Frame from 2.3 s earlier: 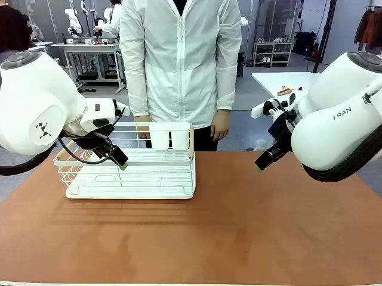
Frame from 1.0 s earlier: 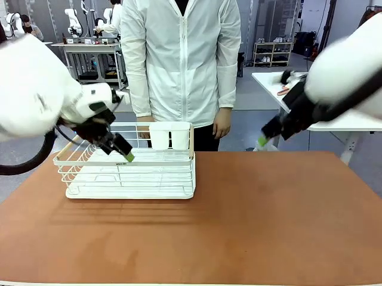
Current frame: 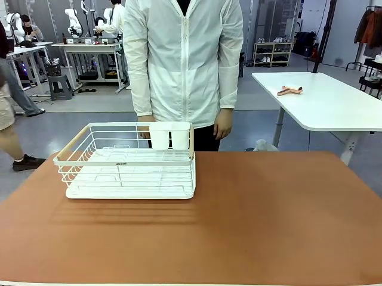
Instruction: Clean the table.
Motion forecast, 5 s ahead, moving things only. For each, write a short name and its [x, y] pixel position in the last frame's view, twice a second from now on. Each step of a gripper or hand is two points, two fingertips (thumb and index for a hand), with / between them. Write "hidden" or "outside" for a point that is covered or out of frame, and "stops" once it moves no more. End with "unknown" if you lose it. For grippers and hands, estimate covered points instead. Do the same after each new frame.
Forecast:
pink-handled lint roller: [290, 90] [290, 90] [290, 90] [290, 90] [290, 90] [290, 90] [290, 90] [299, 79] [290, 85] [233, 90] [211, 88]
hand on the left: [151, 133]/[148, 139] [151, 133]/[148, 139] [154, 134]/[150, 140] [174, 137]/[170, 143] [199, 139]/[194, 145] [220, 133]/[215, 139] [241, 128]/[235, 134] [234, 128]/[228, 134] [211, 127]/[207, 133] [157, 134]/[155, 140] [161, 117]/[159, 123]
hand on the right: [214, 135]/[217, 140] [214, 135]/[217, 140] [217, 134]/[219, 139] [228, 127]/[230, 133] [243, 116]/[245, 123] [261, 104]/[261, 110] [278, 92]/[277, 96] [294, 80]/[292, 85] [287, 85]/[285, 90] [227, 92]/[228, 99] [207, 86]/[208, 93]

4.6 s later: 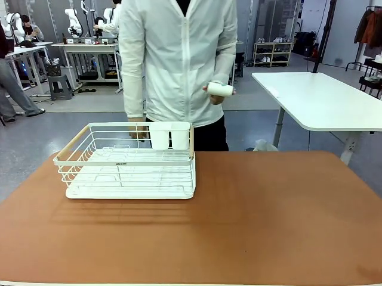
pink-handled lint roller: [219, 91] [209, 87] [199, 83] [223, 91] [253, 101] [279, 101] [275, 102] [267, 103] [263, 101] [266, 99] [268, 101]
hand on the left: [145, 136]/[143, 142] [165, 112]/[163, 118] [186, 88]/[183, 94] [195, 99]/[193, 104] [193, 117]/[191, 122] [153, 132]/[150, 139] [163, 136]/[159, 143] [158, 139]/[155, 146] [151, 140]/[149, 147] stops
hand on the right: [213, 94]/[214, 101] [206, 84]/[206, 91] [199, 75]/[199, 82] [224, 85]/[221, 93] [257, 96]/[250, 106] [288, 94]/[276, 106] [283, 95]/[272, 107] [275, 95]/[264, 107] [271, 93]/[261, 106] [274, 91]/[264, 104] [274, 92]/[265, 105]
robot's right gripper: outside outside outside outside outside outside outside [366, 101]/[357, 67] [323, 106]/[311, 74] [302, 105]/[292, 73] [293, 108]/[284, 81]

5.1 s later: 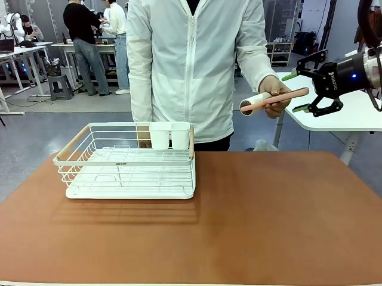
white wire dish rack: [129, 162] [129, 162] [129, 162] [129, 162] [129, 162] [129, 162] [129, 162] [137, 155] [155, 129] [177, 104] [191, 103]
hand on the left: [151, 142]/[148, 150] [151, 142]/[148, 150] [151, 142]/[148, 150] [150, 142]/[147, 150] [140, 143]/[136, 151] [117, 146]/[110, 155] [94, 149]/[85, 158] [93, 141]/[83, 151] [111, 117]/[104, 128] [135, 93]/[128, 103] [151, 92]/[143, 101]
hand on the right: [275, 93]/[265, 106] [276, 92]/[267, 105] [275, 92]/[266, 106] [262, 111]/[257, 122] [234, 139]/[236, 146] [217, 141]/[220, 153] [201, 143]/[203, 159] [197, 140]/[203, 157] [211, 123]/[218, 139] [230, 107]/[235, 121] [241, 106]/[244, 120]
robot's right gripper: [291, 108]/[283, 83] [285, 100]/[282, 91] [284, 100]/[282, 93] stops

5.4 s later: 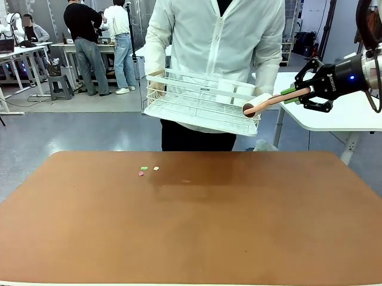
pink-handled lint roller: [270, 102] [270, 102] [270, 103] [260, 106] [244, 117] [230, 125] [218, 128] [197, 134] [185, 145] [181, 154] [179, 158]
white wire dish rack: [203, 102] [181, 101] [171, 97] [181, 97] [189, 97] [191, 97] [190, 97] [190, 97] stops
hand on the left: [164, 91]/[155, 100] [144, 92]/[137, 101] [135, 94]/[129, 103] [144, 93]/[138, 102] [152, 93]/[145, 103] [154, 94]/[147, 103] [153, 94]/[147, 103] stops
hand on the right: [251, 106]/[252, 119] [224, 105]/[228, 116] [212, 97]/[217, 107] [222, 96]/[226, 106] [229, 96]/[234, 106] stops
robot's right gripper: [285, 101]/[283, 94] [285, 101]/[283, 94] [285, 102]/[283, 95] [292, 91]/[287, 86] [247, 117]/[242, 114] [253, 111]/[249, 108] [233, 120]/[229, 116] [202, 127]/[199, 123] [196, 140]/[193, 136] [193, 147]/[189, 143] [191, 151]/[187, 148]

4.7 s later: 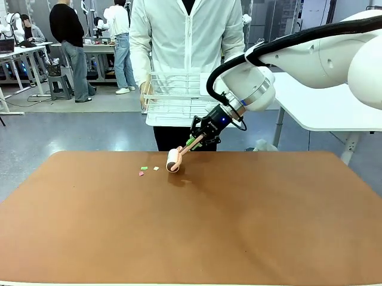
pink-handled lint roller: [180, 155] [178, 160] [166, 161] [151, 159] [146, 148] [142, 137] [179, 142] [244, 158] [296, 171] stops
white wire dish rack: [192, 99] [192, 100] [192, 101] [192, 101] [192, 101] [192, 101] [192, 101] [193, 101] [194, 101] [200, 102] [199, 112]
hand on the left: [153, 97]/[147, 106] [153, 97]/[147, 106] [153, 97]/[147, 106] [154, 96]/[147, 106] [154, 96]/[148, 105] [154, 95]/[148, 105] [154, 95]/[148, 104] [155, 95]/[149, 104] [156, 95]/[150, 104] [160, 96]/[155, 107] [156, 104]/[150, 115]
hand on the right: [232, 98]/[236, 107] [232, 98]/[236, 107] [232, 98]/[237, 107] [232, 98]/[237, 107] [232, 98]/[237, 107] [232, 98]/[237, 107] [232, 98]/[237, 107] [232, 98]/[238, 107] [234, 98]/[239, 107] [239, 99]/[244, 108] [240, 105]/[246, 116]
robot's right gripper: [191, 149]/[188, 145] [190, 153]/[186, 150] [184, 154]/[180, 150] [157, 155]/[153, 151] [142, 157]/[137, 154] [146, 136]/[142, 132] [181, 121]/[175, 118] [271, 140]/[264, 139] [310, 158]/[303, 157] stops

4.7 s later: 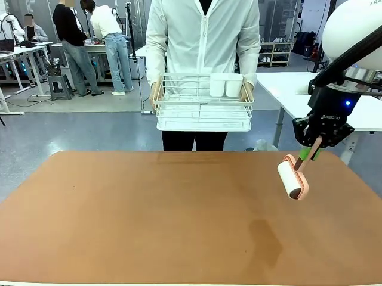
white wire dish rack: [204, 103] [197, 118] [190, 136] [191, 157] [191, 161] stops
pink paper scrap: hidden hidden hidden hidden hidden hidden hidden hidden hidden [304, 178] [295, 172]
hand on the left: [162, 97]/[157, 108] [152, 108]/[146, 119] [141, 124]/[134, 135] [135, 142]/[128, 153] [137, 139]/[130, 149] [145, 133]/[140, 142] [163, 134]/[161, 141] [167, 137]/[164, 145] [162, 138]/[159, 146] [154, 140]/[152, 147] [155, 141]/[153, 147]
hand on the right: [242, 99]/[247, 110] [239, 109]/[245, 120] [238, 123]/[245, 135] [247, 142]/[254, 153] [245, 140]/[251, 150] [243, 136]/[248, 144] [246, 136]/[249, 142] [240, 138]/[243, 144] [236, 138]/[239, 144] [220, 137]/[223, 144] [222, 137]/[226, 144]

